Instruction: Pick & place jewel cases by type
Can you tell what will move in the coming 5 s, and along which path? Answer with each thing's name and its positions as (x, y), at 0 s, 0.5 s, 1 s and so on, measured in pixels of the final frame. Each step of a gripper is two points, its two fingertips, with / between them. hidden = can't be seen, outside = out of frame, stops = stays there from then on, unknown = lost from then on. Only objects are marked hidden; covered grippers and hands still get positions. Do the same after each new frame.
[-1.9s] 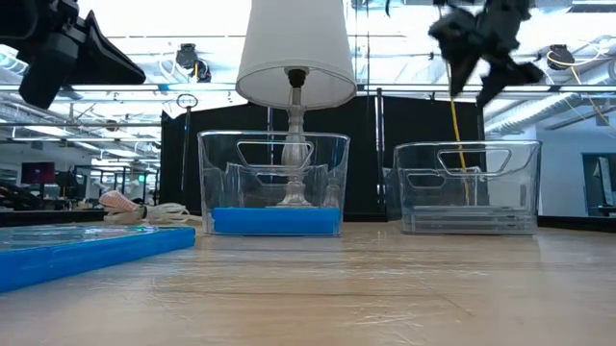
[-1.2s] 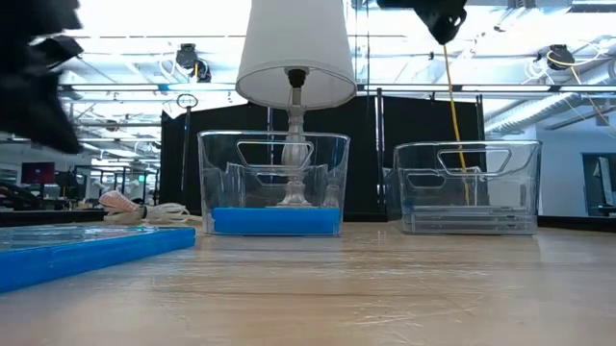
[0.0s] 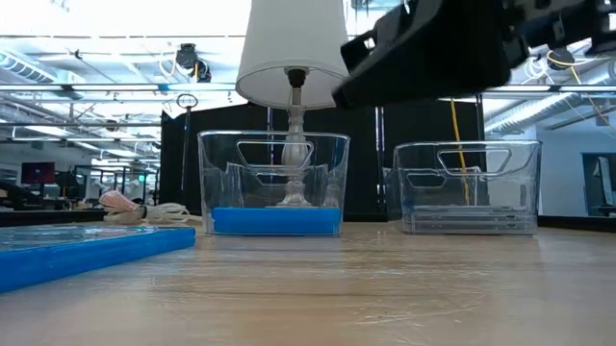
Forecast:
translucent blue disc case: (67, 252) (70, 253) (108, 258) (157, 262) (157, 262) (157, 262) (133, 255) (115, 245) (145, 221) (147, 214) (152, 219)
left gripper: outside outside outside (0, 241)/(0, 231) (0, 231)/(0, 221) (0, 251)/(0, 233) (2, 264)/(14, 243) (5, 264)/(30, 245) (51, 252)/(81, 232) (52, 248)/(78, 231) (49, 247)/(74, 230)
right gripper: (335, 98)/(339, 93) (329, 118)/(332, 113) (329, 142)/(333, 138) (354, 193)/(355, 189) (382, 232)/(376, 225) (324, 245)/(320, 238) (273, 243)/(268, 235) (233, 233)/(227, 226) (213, 221)/(207, 213) (203, 206)/(196, 197) (256, 189)/(251, 173)

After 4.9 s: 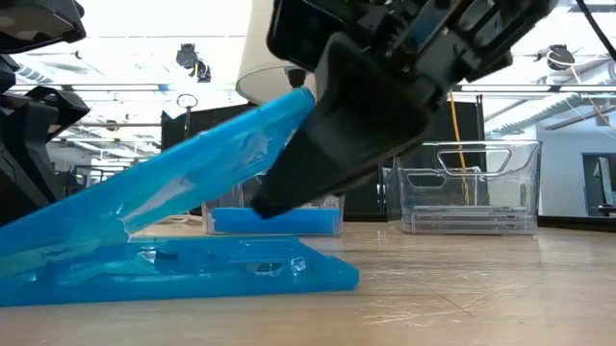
translucent blue disc case: (154, 226) (142, 190) (140, 183) (148, 213) (156, 243) (164, 274) (164, 282) (189, 279) (189, 279) (172, 281) (157, 191)
left gripper: (50, 248)/(75, 231) (46, 242)/(69, 229) (40, 242)/(64, 229) (27, 240)/(42, 229) (13, 238)/(21, 230) (0, 235)/(0, 231) outside (0, 231)/(0, 226) (0, 226)/(0, 221) (71, 229)/(81, 219) (85, 257)/(85, 94)
right gripper: (262, 215)/(253, 205) (234, 82)/(242, 46) (238, 42)/(240, 38) (258, 105)/(258, 101) (279, 169)/(276, 163) (299, 232)/(294, 226) (303, 234)/(297, 227) (325, 202)/(321, 196) (345, 238)/(336, 232) (318, 239)/(312, 231) (327, 232)/(319, 217)

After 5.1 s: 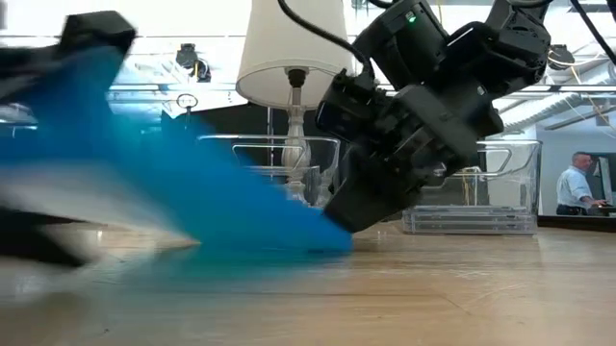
translucent blue disc case: (154, 168) (151, 109) (149, 62) hidden hidden hidden hidden hidden hidden hidden hidden
left gripper: (85, 263)/(82, 62) (51, 130)/(55, 28) (24, 24)/(34, 0) outside outside outside outside outside outside outside outside
right gripper: (330, 231)/(322, 213) (317, 221)/(310, 210) (314, 183)/(310, 177) (353, 30)/(361, 30) (365, 0)/(374, 0) (329, 0)/(338, 0) (315, 0)/(324, 0) (319, 0)/(328, 0) (327, 0)/(340, 0) (332, 0)/(351, 0) (334, 0)/(350, 0)

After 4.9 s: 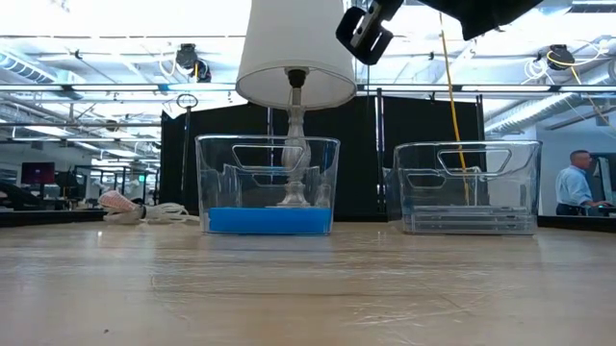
translucent blue disc case: hidden (287, 0) (287, 9) (287, 18) (287, 26) (287, 32) (287, 37) (279, 16) (278, 0) (289, 0) (300, 0)
right gripper: (332, 0)/(351, 0) (342, 0)/(346, 0) (356, 21)/(361, 19) (370, 43)/(375, 38) (376, 56)/(381, 49) (371, 56)/(376, 50) (366, 57)/(371, 50) (363, 24)/(367, 21) (361, 0)/(366, 0) outside outside

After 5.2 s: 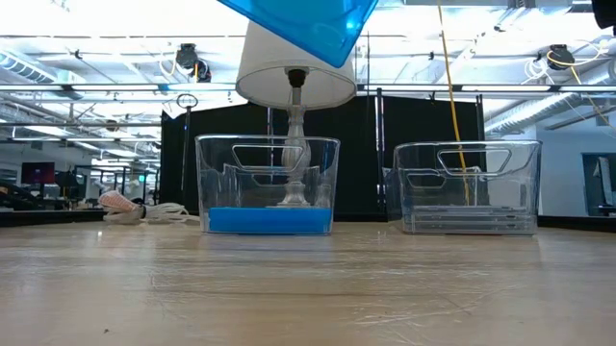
translucent blue disc case: (304, 0) (325, 14) (324, 21) (303, 47) (284, 93) (273, 127) (269, 152) (264, 172) (259, 174) (255, 175) (259, 182)
left gripper: outside outside outside outside (0, 82)/(0, 0) (0, 84)/(0, 2) (0, 88)/(0, 6) (1, 92)/(2, 13) (8, 97)/(12, 28) (15, 101)/(21, 43) (70, 115)/(79, 89)
right gripper: outside (361, 0)/(366, 0) (346, 0)/(351, 0) (325, 23)/(330, 25) (305, 62)/(311, 66) (294, 91)/(301, 98) (289, 115)/(297, 122) (285, 133)/(294, 142) (284, 131)/(296, 143) (283, 130)/(298, 143) (293, 119)/(302, 134)

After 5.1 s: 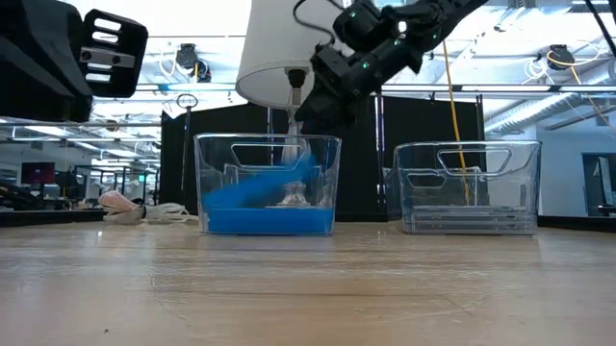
translucent blue disc case: (260, 184) (270, 199) stops
left gripper: (81, 117)/(90, 98) (184, 111)/(188, 99) outside outside outside (144, 31)/(144, 26) (139, 54)/(139, 49) (132, 70)/(132, 65) stops
right gripper: (295, 117)/(303, 133) (328, 48)/(333, 53) (360, 15)/(364, 17) (396, 27)/(399, 31) (432, 50)/(435, 53) (464, 66)/(466, 70) (478, 62)/(480, 66) (477, 55)/(479, 58) stops

